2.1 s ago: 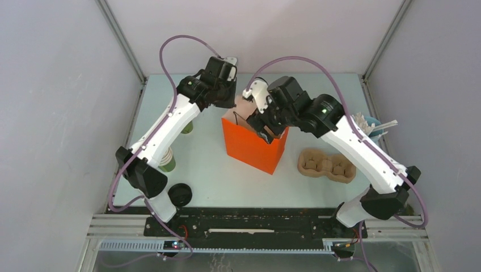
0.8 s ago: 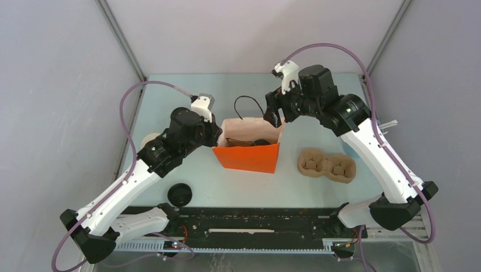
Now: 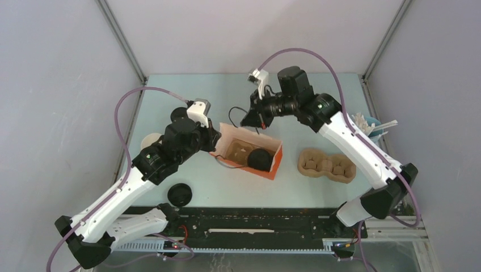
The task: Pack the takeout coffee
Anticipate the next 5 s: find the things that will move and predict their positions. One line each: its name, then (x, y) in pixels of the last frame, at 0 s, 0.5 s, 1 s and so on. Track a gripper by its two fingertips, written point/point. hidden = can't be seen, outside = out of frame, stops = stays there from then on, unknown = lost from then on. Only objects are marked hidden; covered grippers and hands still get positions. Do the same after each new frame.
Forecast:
orange paper bag: (248, 152) (250, 159) (254, 157) (259, 149) stops
green coffee cup with black lid: (183, 121) (183, 121) hidden hidden (183, 121) (183, 121) (183, 121) (183, 121) (183, 121) (184, 122) (207, 147)
coffee cup with black lid: (259, 159) (259, 166) (262, 165) (268, 159) stops
robot's left gripper: (221, 134)/(221, 134) (218, 141)/(218, 141) (220, 140)/(222, 140) (198, 119)/(219, 119) (170, 122)/(193, 114) (168, 111)/(188, 104) (169, 113)/(189, 107) (169, 116)/(187, 109) (172, 116)/(189, 110) (173, 116)/(189, 111) (196, 142)/(215, 140)
robot's right gripper: (242, 123)/(242, 123) (241, 143)/(241, 143) (249, 127)/(249, 127) (258, 115)/(264, 111) (263, 105)/(282, 98) (294, 123)/(315, 114) (292, 124)/(312, 117) (292, 123)/(313, 116) (292, 123)/(312, 116) (292, 123)/(312, 115) (294, 130)/(314, 122)

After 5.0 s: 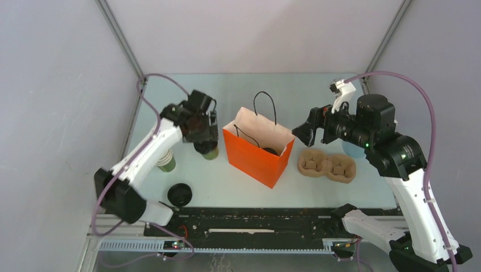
green coffee cup with black lid: (207, 147) (212, 160) (217, 173) hidden (219, 179) (219, 179) (219, 179) (219, 177) (220, 148) (281, 111) (298, 104)
robot's left gripper: (196, 141)/(214, 139) (207, 172)/(226, 172) (202, 172)/(224, 170) (159, 159)/(178, 154) (141, 166)/(156, 162) (137, 170)/(152, 167) (137, 171)/(151, 167) (137, 171)/(152, 167) (144, 159)/(162, 154) (207, 99)/(227, 93) (230, 107)/(245, 106)
robot's right gripper: (294, 130)/(314, 122) (298, 130)/(317, 124) (282, 158)/(296, 140) (223, 198)/(239, 181) (211, 186)/(230, 171) (209, 178)/(228, 165) (210, 179)/(228, 166) (211, 179)/(226, 167) (201, 168)/(218, 150) (308, 100)/(329, 92) (303, 104)/(324, 98)

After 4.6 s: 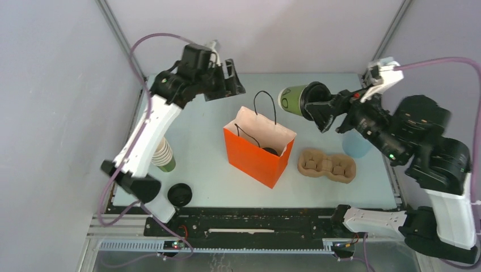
orange paper bag: (259, 147) (259, 147) (259, 147) (258, 145) (258, 145) (259, 145) (260, 138) (256, 142) (251, 152) (245, 153) (244, 153)
green coffee cup with black lid: (304, 101) (296, 106) (292, 107) (277, 112) (273, 113) (273, 113) (269, 116) (253, 128) hidden hidden hidden
coffee cup with black lid: (269, 158) (269, 158) (269, 158) (268, 156) (268, 156) (268, 156) (268, 149) (267, 148) (264, 161) hidden hidden
robot's left gripper: (226, 95)/(244, 91) (231, 109)/(244, 108) (238, 113)/(244, 113) (244, 100)/(244, 100) (237, 101)/(244, 102) (238, 109)/(242, 109) (245, 102)/(245, 102) (239, 113)/(239, 113) (232, 119)/(232, 119) (228, 128)/(228, 128) (227, 130)/(227, 130)
robot's right gripper: (307, 103)/(329, 95) (301, 106)/(321, 99) (297, 108)/(317, 100) (283, 113)/(299, 102) (274, 113)/(291, 103) (275, 113)/(292, 102) (270, 116)/(286, 105) (250, 129)/(266, 114) (236, 156)/(248, 137) (230, 158)/(242, 139) (233, 158)/(243, 140)

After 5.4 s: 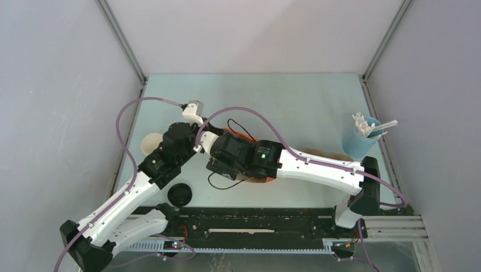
orange paper bag: (244, 156) (243, 157) (243, 158) (244, 159) (243, 161) (247, 153) (248, 149) (249, 143) stops
robot's right gripper: (227, 166)/(236, 147) (229, 161)/(237, 142) (230, 167)/(233, 146) (231, 168)/(233, 147) (234, 170)/(237, 150) (235, 158)/(240, 139) (232, 152)/(238, 133) (239, 152)/(244, 133) (239, 150)/(242, 131) stops

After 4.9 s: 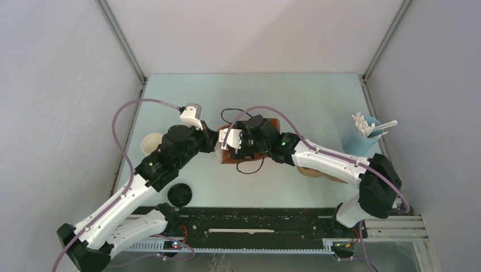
orange paper bag: (249, 141) (249, 139) (248, 138) (245, 136) (243, 135) (241, 134) (241, 134) (243, 136) stops
robot's left gripper: (220, 134)/(220, 134) (219, 134)/(219, 134) (219, 132)/(219, 132) (218, 131)/(218, 131) (197, 124)/(213, 124) (156, 128)/(177, 125) (148, 130)/(170, 127) (149, 131)/(170, 128) (151, 131)/(172, 128) (153, 131)/(174, 128) (157, 130)/(178, 128)
robot's right gripper: (239, 148)/(241, 129) (237, 146)/(239, 127) (236, 148)/(238, 130) (235, 154)/(236, 135) (232, 153)/(233, 135) (228, 152)/(229, 135) (225, 150)/(225, 133) (228, 150)/(229, 130) (231, 150)/(234, 131) (232, 149)/(236, 130) (233, 139)/(240, 119)

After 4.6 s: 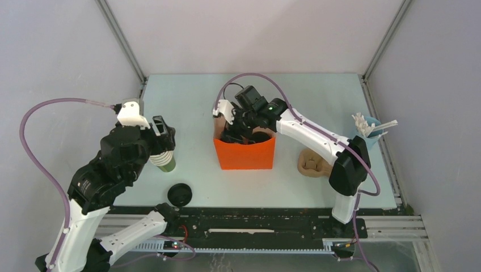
white wrapped straw: (379, 128) (379, 128) (379, 128) (379, 128) (379, 128) (379, 128) (379, 128) (379, 127) (396, 107) (385, 82) (289, 86)
robot's left gripper: (153, 130)/(174, 128) (158, 130)/(179, 128) (161, 128)/(182, 127) (162, 134)/(184, 136) (163, 141)/(185, 144) (169, 142)/(191, 145) (168, 140)/(189, 140) stops
robot's right gripper: (232, 145)/(237, 126) (233, 135)/(241, 115) (270, 83)/(295, 70) (372, 109)/(392, 123) (387, 119)/(400, 134) (392, 120)/(401, 130) (389, 123)/(394, 128) (393, 125)/(393, 125) (424, 96)/(424, 96) (406, 79)/(406, 79) (314, 77)/(314, 77)

